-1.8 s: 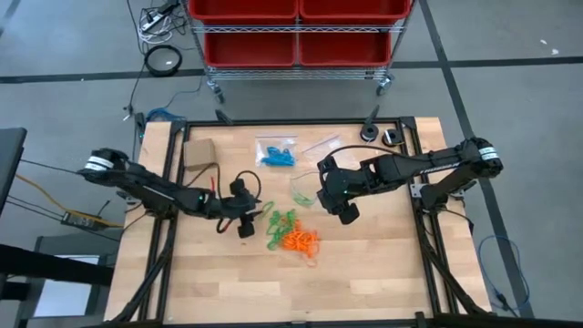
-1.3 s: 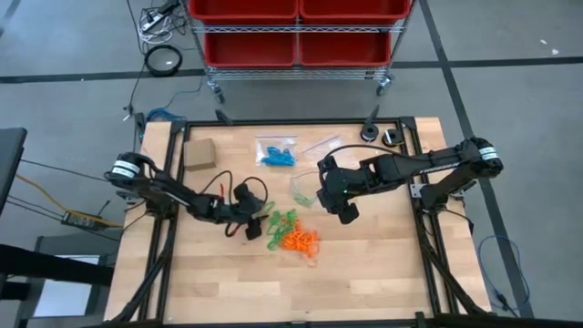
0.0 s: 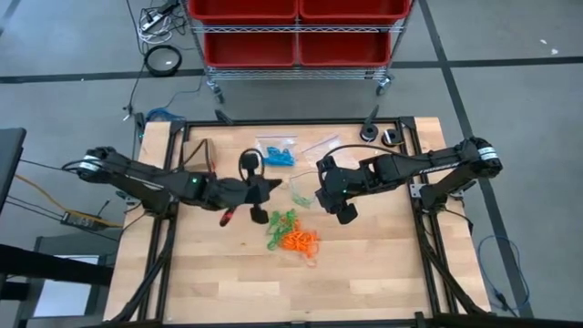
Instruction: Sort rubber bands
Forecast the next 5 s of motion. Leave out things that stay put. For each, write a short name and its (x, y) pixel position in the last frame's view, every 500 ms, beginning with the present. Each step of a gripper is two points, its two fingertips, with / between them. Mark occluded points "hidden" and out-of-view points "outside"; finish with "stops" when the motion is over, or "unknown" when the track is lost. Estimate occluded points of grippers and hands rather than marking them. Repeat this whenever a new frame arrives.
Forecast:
green rubber band: (283, 184) (300, 179) (307, 186) (304, 197) stops
green rubber band: (275, 219) (275, 219) (275, 219) (275, 219) (275, 219) (275, 219) (275, 219) (276, 218) (276, 216) (280, 205) (292, 181)
green rubber band: (281, 221) (281, 221) (281, 221) (281, 221) (281, 221) (281, 221) (281, 221) (281, 221) (280, 220) (276, 214) (272, 209)
robot's left gripper: (282, 181)/(282, 181) (300, 174)/(300, 174) (310, 181)/(310, 182) (308, 168)/(307, 182) (276, 189)/(275, 204) (272, 216)/(271, 229) (271, 213)/(271, 225) (273, 219)/(273, 226) (277, 222)/(277, 222) (275, 207)/(275, 207) (291, 184)/(291, 184)

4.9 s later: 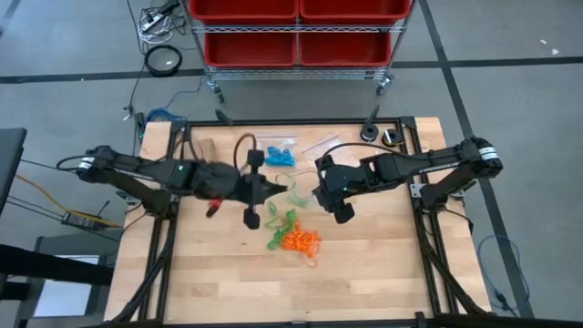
green rubber band: (289, 182) (306, 177) (301, 182) (296, 198) (297, 200) (295, 200) (295, 200) (300, 202) (300, 202) (302, 204) (305, 205)
robot's left gripper: (287, 187)/(287, 187) (304, 183)/(304, 183) (301, 181)/(300, 187) (287, 173)/(285, 187) (276, 220)/(273, 233) (279, 211)/(279, 222) (284, 216)/(283, 222) (277, 209)/(277, 209) (276, 210)/(276, 210) (269, 224)/(269, 224) (267, 224)/(267, 227)

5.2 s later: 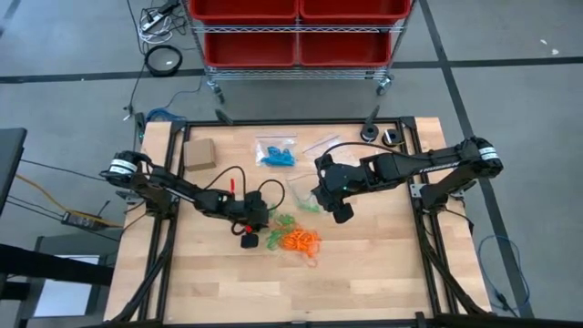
green rubber band: (271, 215) (269, 216) (267, 218) (268, 188) (284, 173) (297, 178) (296, 186) (293, 188) (299, 199) (302, 202) (303, 204)
robot's left gripper: (266, 223)/(266, 227) (263, 220)/(263, 227) (257, 226)/(257, 227) (267, 190)/(267, 190) (293, 156)/(293, 156) (309, 169)/(309, 171) (302, 173)/(302, 181) (291, 171)/(291, 180) (291, 170)/(291, 179) (248, 180)/(249, 189) (263, 201)/(265, 208)

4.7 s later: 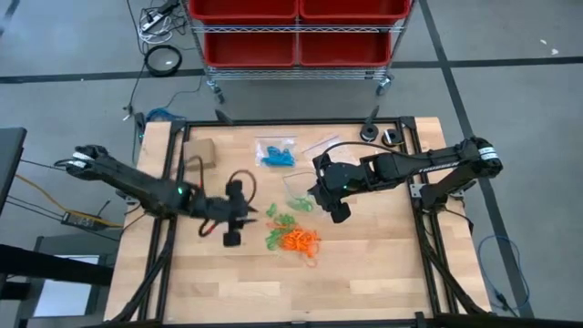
green rubber band: (271, 210) (271, 210) (271, 210) (270, 209) (273, 193) (289, 177) (301, 190) (297, 207) stops
robot's left gripper: (258, 210)/(258, 219) (265, 206)/(266, 214) (268, 205)/(272, 217) (271, 211)/(271, 212) (274, 193)/(274, 194) (295, 182)/(295, 184) (298, 178)/(297, 187) (281, 175)/(281, 187) (272, 219)/(271, 230) (266, 232)/(266, 242) (272, 233)/(272, 241)

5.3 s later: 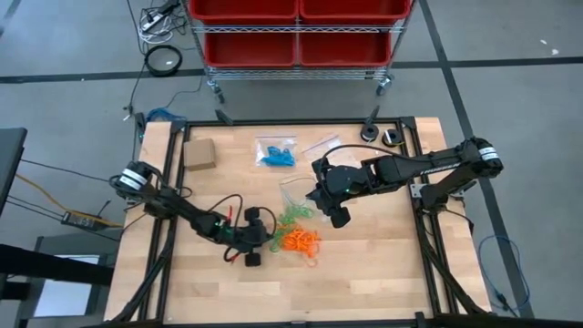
green rubber band: (276, 235) (281, 221) (290, 196) (287, 195) (291, 203) (296, 209) stops
green rubber band: (275, 245) (275, 245) (275, 245) (275, 245) (275, 245) (275, 245) (275, 245) (275, 245) (275, 244) (273, 241) (269, 226)
robot's left gripper: (270, 237)/(270, 238) (273, 223)/(273, 223) (283, 193)/(283, 193) (281, 183)/(281, 184) (282, 172)/(281, 182) (260, 192)/(260, 203) (264, 245)/(263, 254) (275, 243)/(275, 252) (276, 243)/(276, 249) (277, 242)/(277, 246) (269, 234)/(269, 234)

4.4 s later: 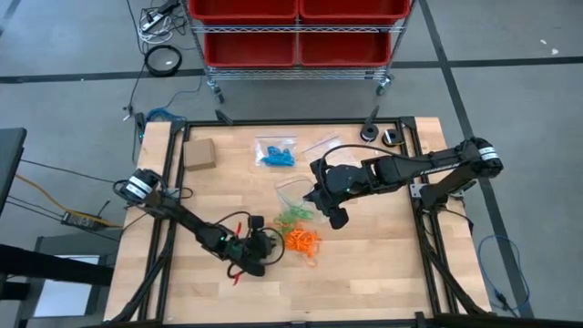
clear zip bag: (297, 200) (297, 200) (295, 200) (293, 200) (292, 200) (295, 198) (310, 184) (328, 177) (333, 181) (331, 185) (329, 188)
green rubber band: (299, 214) (299, 214) (297, 214) (295, 213) (294, 211) (296, 208) (311, 195) (331, 189) (336, 192) (332, 196) (329, 199)
green rubber band: (296, 213) (296, 213) (294, 213) (293, 212) (292, 210) (294, 207) (309, 194) (329, 188) (334, 191) (330, 195) (327, 198)
green rubber band: (302, 213) (302, 213) (300, 213) (298, 212) (297, 211) (298, 208) (313, 196) (332, 190) (337, 193) (334, 196) (331, 200)
green rubber band: (293, 212) (293, 212) (291, 212) (290, 211) (290, 209) (292, 207) (307, 193) (327, 187) (332, 190) (328, 194) (325, 197)
green rubber band: (295, 211) (295, 211) (293, 211) (292, 210) (292, 208) (294, 206) (309, 192) (329, 186) (334, 189) (330, 193) (327, 196)
green rubber band: (274, 243) (271, 233) (263, 200) (278, 194) (291, 192) (294, 199) (307, 190) (326, 184) (330, 187) (327, 192) (324, 195)
robot's left gripper: (276, 240)/(276, 244) (270, 237)/(270, 237) (267, 210)/(267, 210) (290, 192)/(290, 192) (289, 200)/(289, 200) (290, 191)/(289, 199) (276, 175)/(274, 189) (271, 220)/(268, 231) (264, 229)/(262, 239) (270, 230)/(269, 240) (271, 232)/(270, 240)
robot's right gripper: (305, 199)/(305, 199) (305, 199)/(305, 199) (303, 199)/(303, 199) (298, 204)/(298, 204) (299, 200)/(299, 200) (300, 200)/(300, 200) (311, 186)/(311, 186) (338, 176)/(338, 176) (341, 187)/(341, 187) (337, 190)/(337, 190) (335, 191)/(335, 191)

